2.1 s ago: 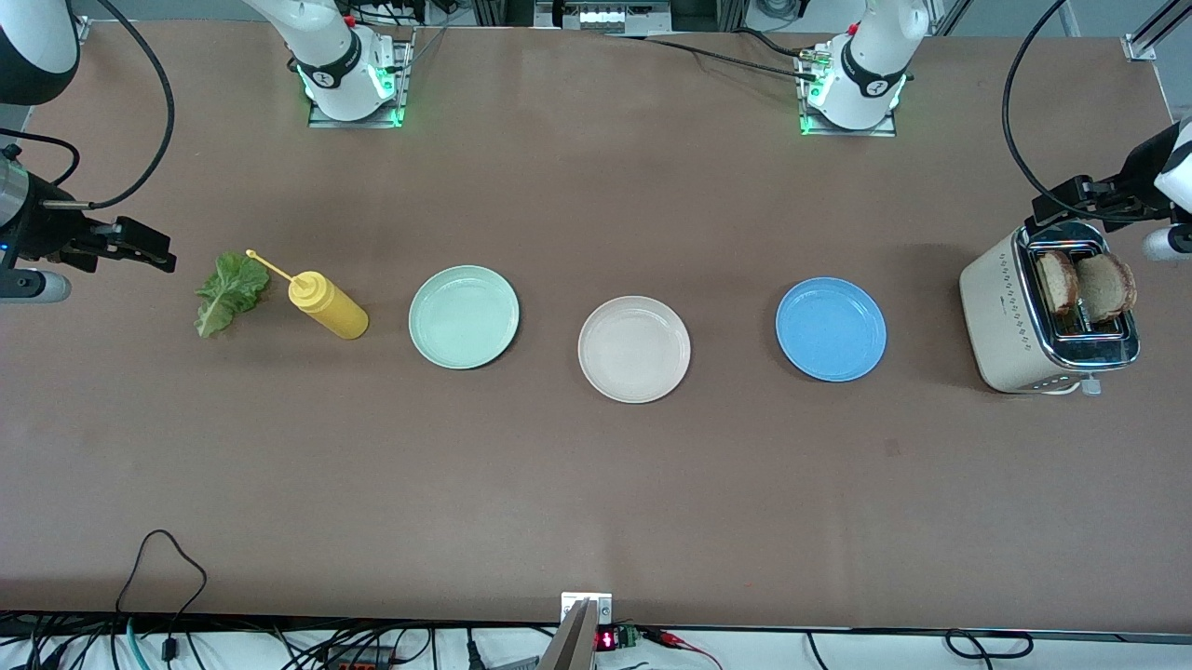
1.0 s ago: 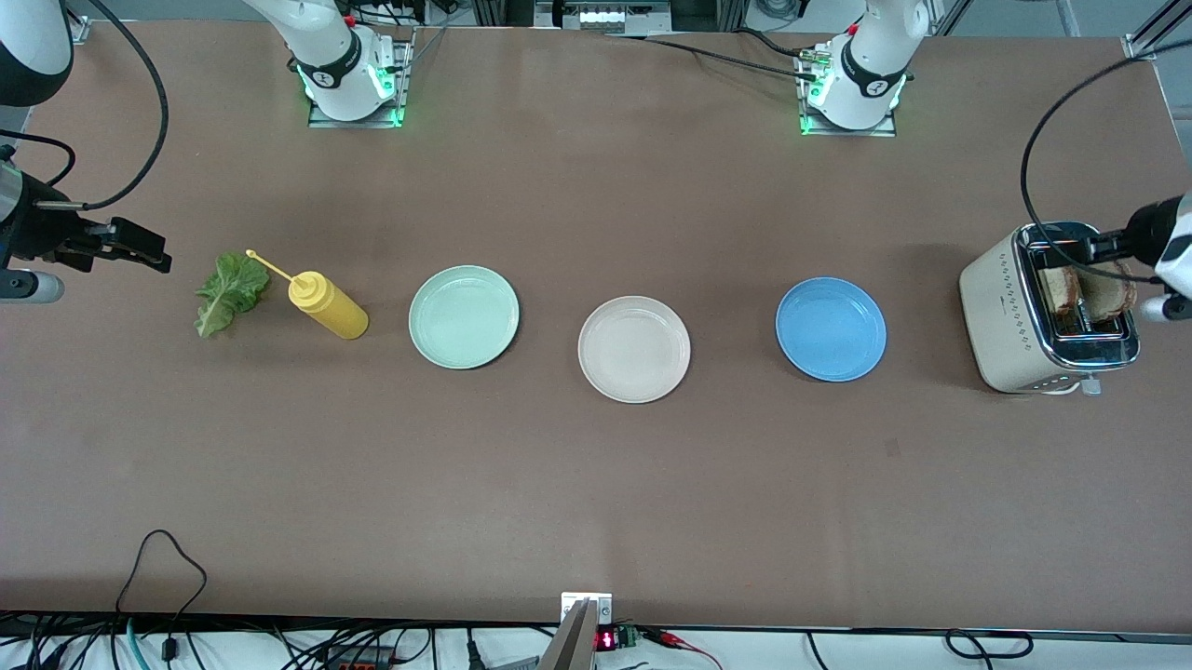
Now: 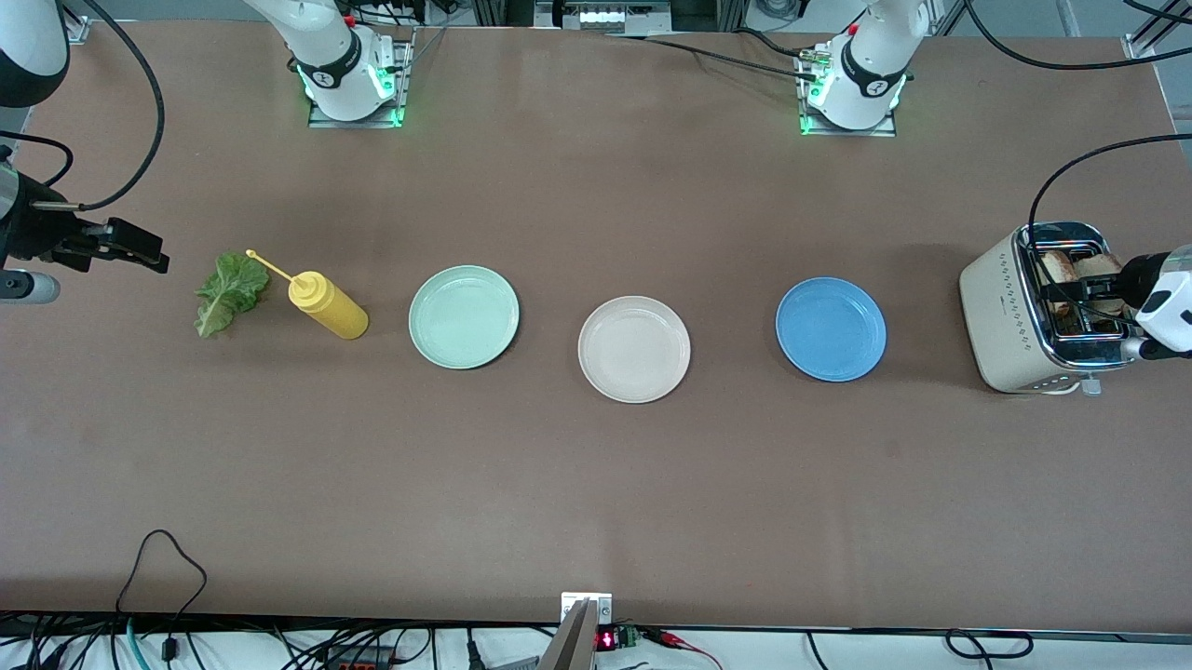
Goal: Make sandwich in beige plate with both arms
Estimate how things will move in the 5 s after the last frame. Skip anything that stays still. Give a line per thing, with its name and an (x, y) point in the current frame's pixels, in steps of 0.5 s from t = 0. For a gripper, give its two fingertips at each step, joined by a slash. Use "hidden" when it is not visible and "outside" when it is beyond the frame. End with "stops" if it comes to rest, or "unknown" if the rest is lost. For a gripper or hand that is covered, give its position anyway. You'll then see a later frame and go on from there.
bread slice: (1052, 287) (1052, 287) (1055, 285) (1070, 260) (915, 234) (751, 254) (631, 292) (617, 316) (617, 330) stops
robot's left gripper: (1044, 292)/(1098, 286) (1041, 282)/(1070, 279) (1057, 278)/(1062, 278) (1101, 244)/(1106, 244) (954, 211)/(959, 212) (741, 234)/(746, 235) (630, 278)/(634, 279) (614, 295)/(617, 295) (613, 312)/(617, 312) (614, 316)/(617, 316) (620, 322)/(623, 322)
robot's right gripper: (90, 265)/(162, 266) (88, 265)/(160, 267) (85, 268)/(156, 271) (89, 270)/(159, 273) (113, 281)/(180, 283) (115, 285)/(174, 271) (145, 280)/(182, 244) (184, 286)/(204, 237) (236, 296)/(243, 244) (264, 312)/(270, 262) (283, 320)/(289, 272)

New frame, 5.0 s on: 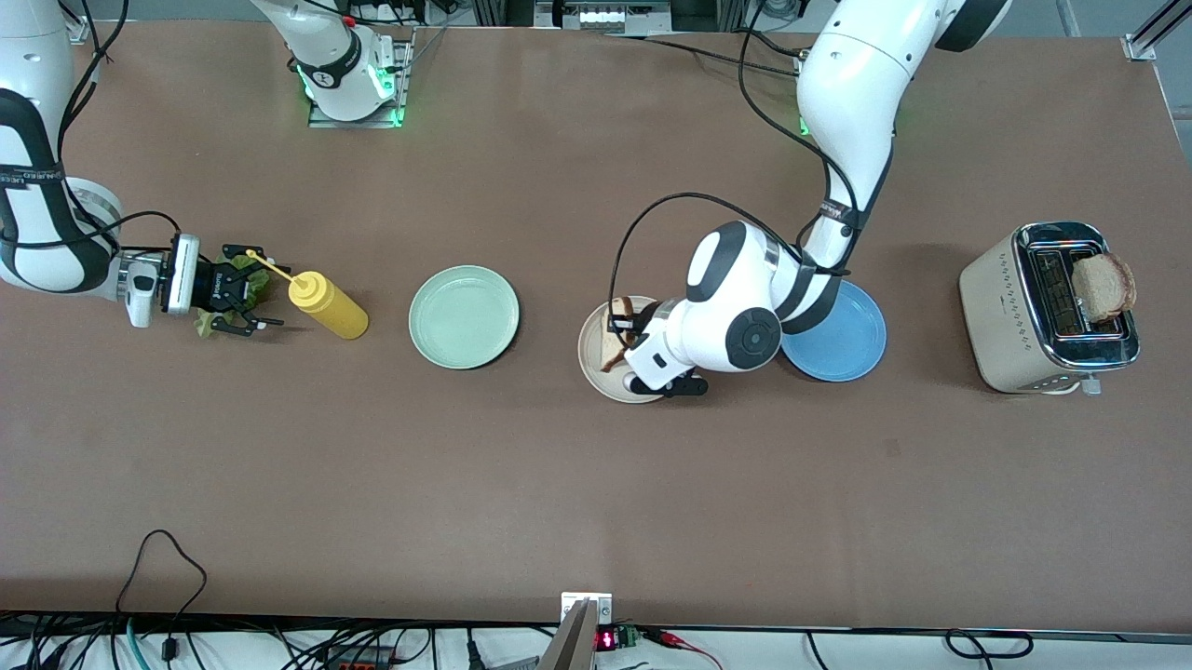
yellow mustard bottle: (330, 305) (330, 305) (330, 305) (330, 305) (330, 305) (330, 305) (330, 309) (332, 313) (362, 316) (404, 312) (457, 298)
robot's left gripper: (619, 321)/(623, 321) (637, 333)/(641, 333) (635, 337)/(660, 338) (648, 350)/(695, 351) (730, 354)/(783, 356) (869, 369)/(926, 371) (946, 338)/(1015, 340) (1007, 312)/(1083, 310) (1024, 271)/(1100, 267) (1005, 258)/(1079, 255) (1000, 258)/(1073, 255)
robot's right gripper: (283, 320)/(289, 272) (300, 324)/(306, 277) (313, 327)/(318, 280) (325, 330)/(330, 282) (331, 327)/(336, 280) (334, 328)/(339, 280) (340, 321)/(343, 289) (342, 332)/(345, 302) (364, 339)/(370, 305) (411, 339)/(419, 305) (443, 332)/(454, 300)

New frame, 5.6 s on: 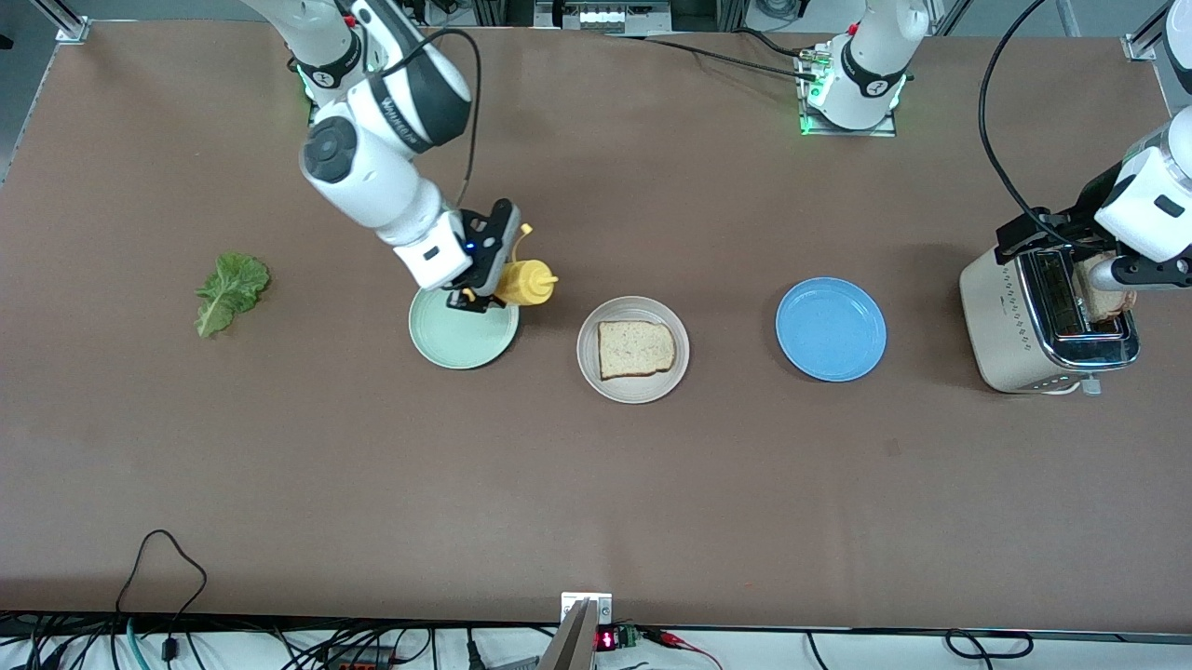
yellow mustard bottle: (516, 283) (553, 288) (568, 314) (568, 318) (568, 321) (567, 326) (519, 340) (447, 340) (375, 330) (329, 323) (333, 321)
robot's right gripper: (499, 306)/(509, 278) (534, 307)/(544, 281) (556, 331)/(565, 306) (560, 338)/(569, 314) (560, 338)/(569, 314) (560, 339)/(569, 315) (512, 362)/(525, 337) (409, 351)/(422, 321) (340, 350)/(347, 320) (334, 343)/(338, 314) (348, 337)/(351, 311)

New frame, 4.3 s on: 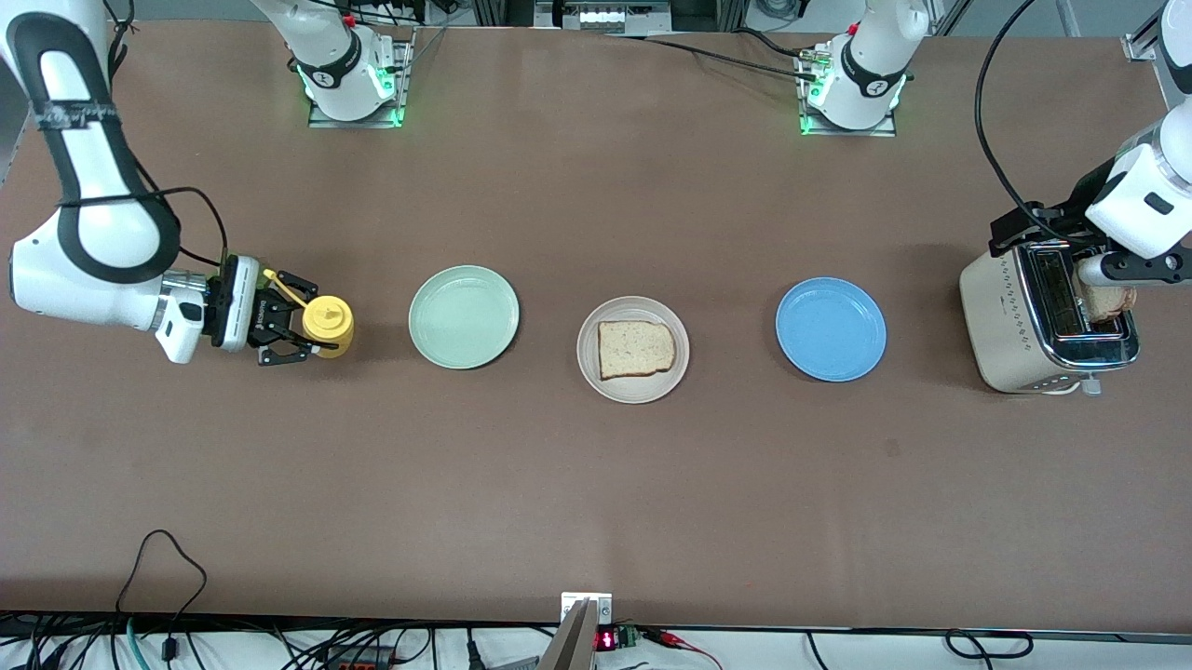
robot's right gripper: (336, 345)/(340, 316) (343, 339)/(345, 313) (348, 337)/(351, 311) (336, 345)/(341, 307) (311, 349)/(320, 302) (267, 337)/(276, 290) (194, 346)/(210, 296) (153, 333)/(176, 292) (128, 333)/(171, 316) (161, 324)/(207, 333) (178, 319)/(224, 331)

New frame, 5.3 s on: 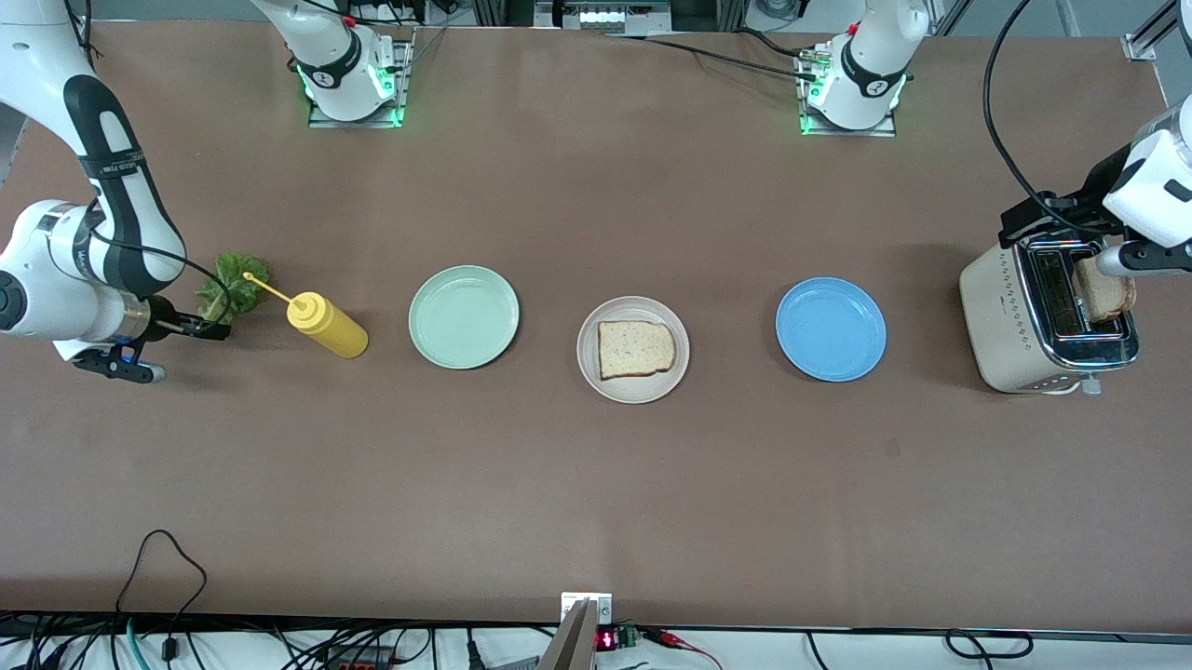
green lettuce leaf: (231, 292) (231, 292) (231, 292) (219, 297) (176, 283) (154, 255) (179, 234) (346, 236) (466, 263) (574, 305) (614, 322)
robot's left gripper: (1003, 242)/(1077, 238) (1003, 242)/(1077, 238) (1004, 242)/(1077, 238) (1008, 243)/(1081, 238) (1008, 242)/(1081, 238) (998, 244)/(1068, 241) (1000, 243)/(1070, 240) (999, 246)/(1068, 243) (993, 246)/(1062, 243) (988, 259)/(1056, 254) (1053, 274)/(1117, 263)
robot's right gripper: (177, 318)/(224, 330) (190, 320)/(221, 328) (203, 323)/(206, 323) (196, 326)/(198, 326) (145, 315)/(146, 315) (95, 279)/(96, 279) (144, 274)/(146, 274) (297, 271)/(298, 272) (422, 290)/(423, 291) (526, 316)/(527, 317) (576, 329)/(576, 330)

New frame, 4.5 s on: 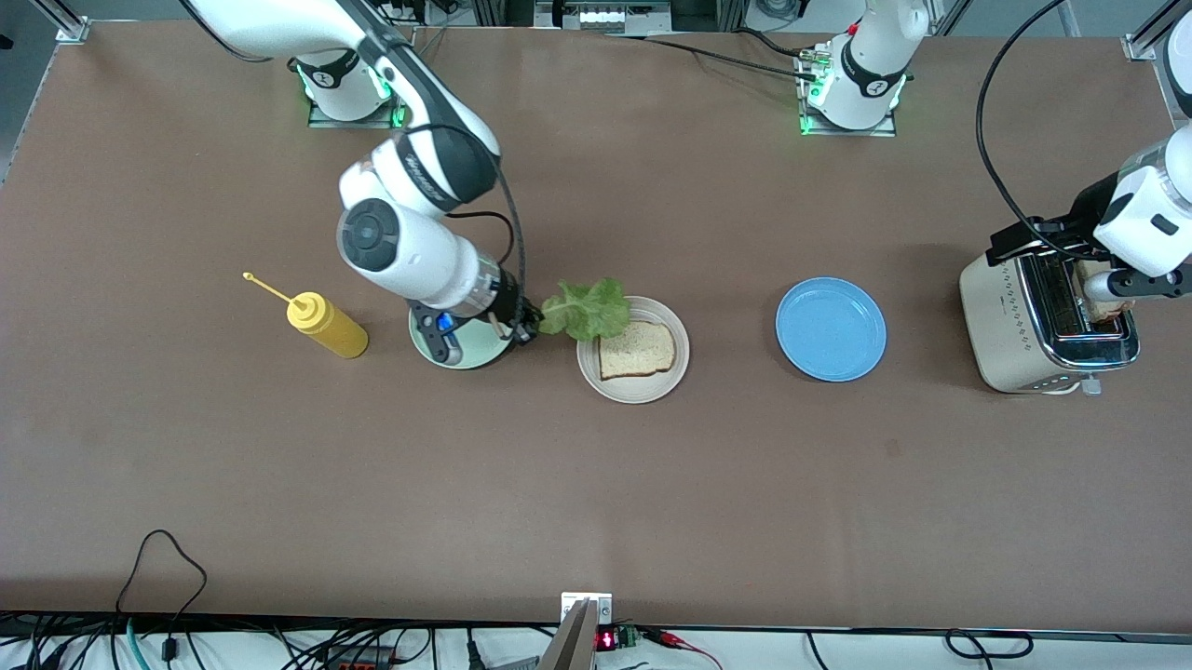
bread slice: (1101, 289) (1101, 289) (1101, 289) (1101, 289) (1101, 289) (1099, 289) (1101, 288) (1089, 281) (1028, 257) (966, 233) (856, 270)
green lettuce leaf: (585, 309) (617, 323) (641, 331) (647, 342) stops
robot's left gripper: (990, 259)/(1057, 255) (1059, 275)/(1122, 264) (1079, 280)/(1135, 266) (1084, 281)/(1134, 268) (1095, 278)/(1148, 267) (1084, 288)/(1130, 282) (1105, 283)/(1117, 282) (1127, 279)/(1133, 278) (1168, 229)/(1174, 229) (1041, 215)/(1046, 218) (875, 271)/(879, 273)
robot's right gripper: (533, 317)/(534, 319) (578, 330)/(578, 331) (602, 335)/(603, 336) (604, 336)/(606, 343) (596, 328)/(604, 359) (523, 313)/(547, 358) (361, 286)/(406, 318) (199, 261)/(257, 268) (103, 221)/(176, 219) (88, 242)/(161, 240) (100, 248)/(173, 245)

